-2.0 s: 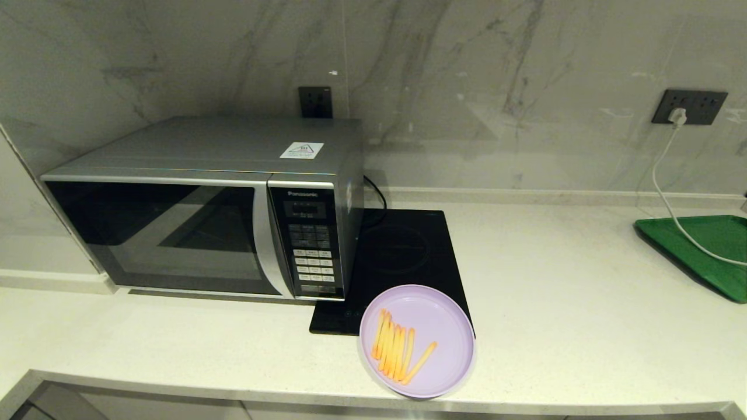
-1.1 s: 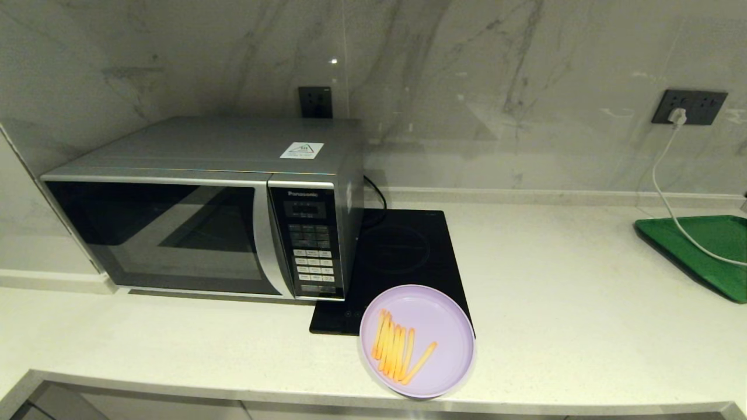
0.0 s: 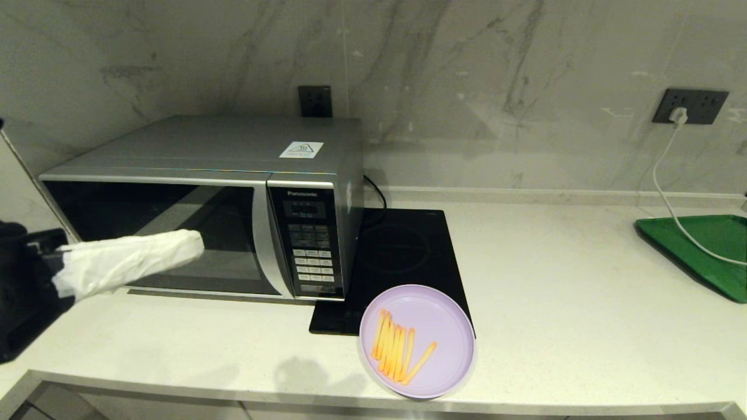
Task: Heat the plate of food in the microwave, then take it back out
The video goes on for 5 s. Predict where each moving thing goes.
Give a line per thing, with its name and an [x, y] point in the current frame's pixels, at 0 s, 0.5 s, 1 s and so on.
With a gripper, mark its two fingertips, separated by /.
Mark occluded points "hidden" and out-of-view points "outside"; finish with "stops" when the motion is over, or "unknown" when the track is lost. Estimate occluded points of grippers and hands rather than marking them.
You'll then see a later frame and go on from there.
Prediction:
robot's left gripper: [204, 233]/[205, 234] [179, 187]/[179, 187] [205, 232]/[205, 232] [224, 259]/[224, 260] [236, 261]/[232, 269] [243, 256]/[235, 273] [255, 249]/[248, 279] [266, 254]/[258, 286] [275, 258]/[266, 293] [279, 260]/[271, 295] [282, 262]/[271, 295]

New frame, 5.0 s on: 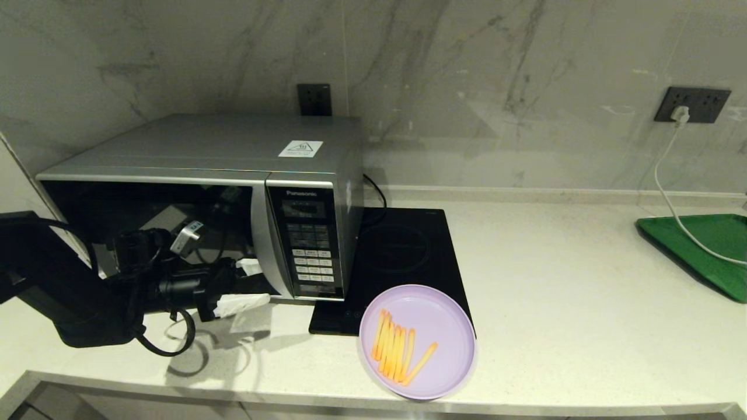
robot's left gripper: [282, 262]/[271, 295] [283, 262]/[273, 295] [255, 270]/[244, 288] [246, 257]/[235, 276] [275, 251]/[263, 277] [285, 263]/[271, 286] [267, 289]/[248, 313] [236, 277]/[220, 304] [152, 277]/[147, 290] [156, 188]/[157, 188] [139, 112]/[141, 113]

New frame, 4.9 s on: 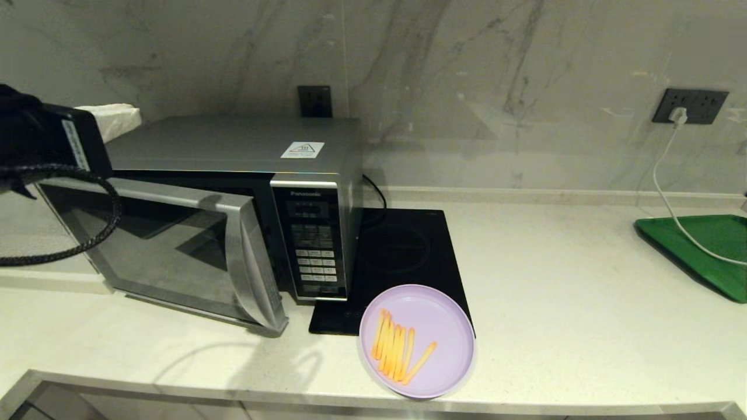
microwave door: [165, 250] [165, 250] [165, 250] [165, 250] [160, 255] [144, 271] [86, 294] [44, 304] [23, 303] stops
robot's left gripper: [141, 109]/[143, 109] [154, 139]/[155, 140] [223, 162]/[225, 162] [249, 173]/[250, 173] [243, 188]/[244, 188] [199, 206]/[201, 206] [115, 244]/[117, 244] [69, 223]/[71, 224] [179, 271]/[181, 271] [303, 321]/[326, 321] [331, 330]/[377, 328]

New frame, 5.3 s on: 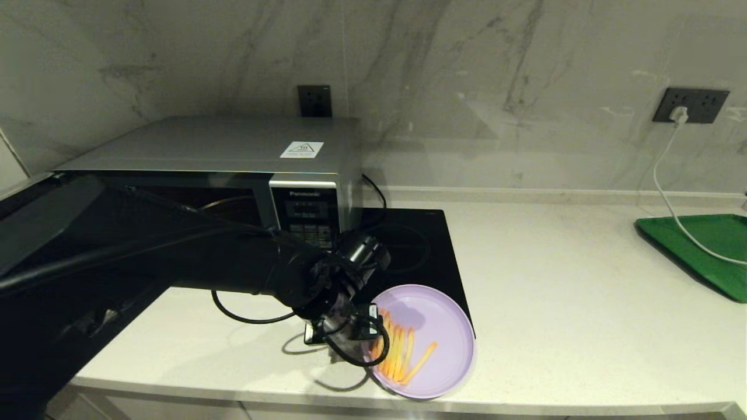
purple plate of fries: [417, 341] [417, 341] [416, 344] [417, 354] [418, 365] [418, 360] [419, 357] [427, 373] [415, 372] [371, 380] [291, 374]
robot's left gripper: [331, 332]/[382, 329] [323, 330]/[377, 325] [322, 334]/[377, 330] [325, 335]/[380, 333] [338, 339]/[374, 338] [357, 340]/[363, 340] [361, 344]/[365, 344] [368, 354]/[371, 353] [354, 352]/[356, 351] [307, 376]/[310, 375] [218, 394]/[221, 392]

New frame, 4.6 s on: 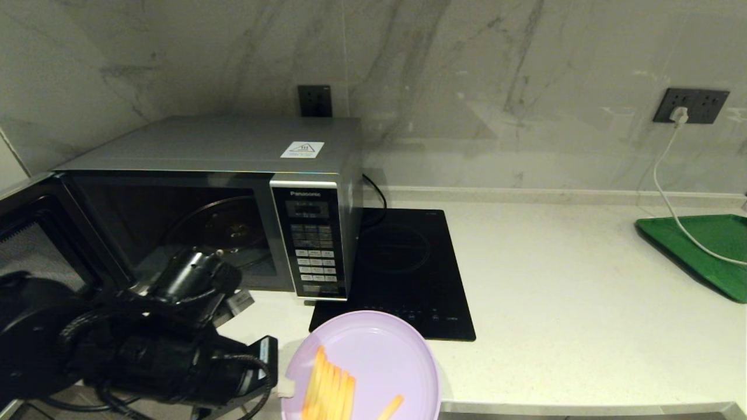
purple plate of fries: [361, 383] [274, 372] [209, 339] [191, 282] [221, 261] [219, 249] [217, 237] stops
robot's left gripper: [289, 385]/[291, 384] [203, 393]/[205, 391] [149, 367]/[151, 365] [151, 313]/[152, 311] [188, 295]/[190, 293] [192, 286]/[193, 284] [192, 267]/[193, 265] [197, 261]/[198, 259] [200, 258]/[201, 256] [201, 262]/[202, 260] [201, 257]/[205, 237]

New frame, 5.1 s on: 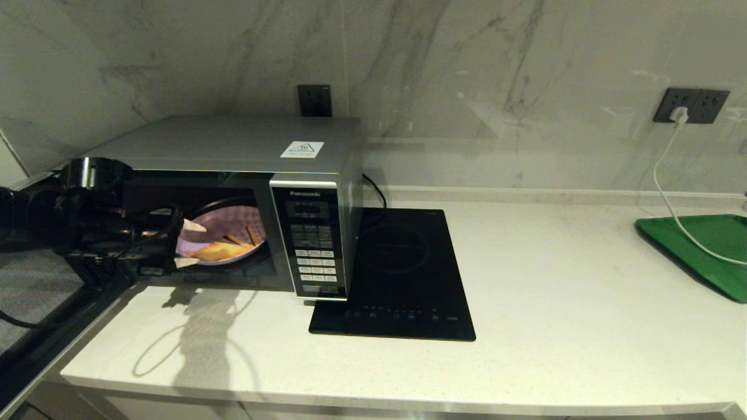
microwave door: [27, 299] [27, 299] [27, 299] [27, 299] [27, 299] [30, 301] [84, 298] [165, 248] [154, 262] [169, 244] [170, 243]
robot's left gripper: [200, 253]/[205, 225] [192, 277]/[202, 238] [109, 261]/[110, 259] outside outside outside outside [86, 279]/[88, 278] [187, 283]/[189, 282] [231, 272]/[233, 271] [245, 254]/[247, 253]

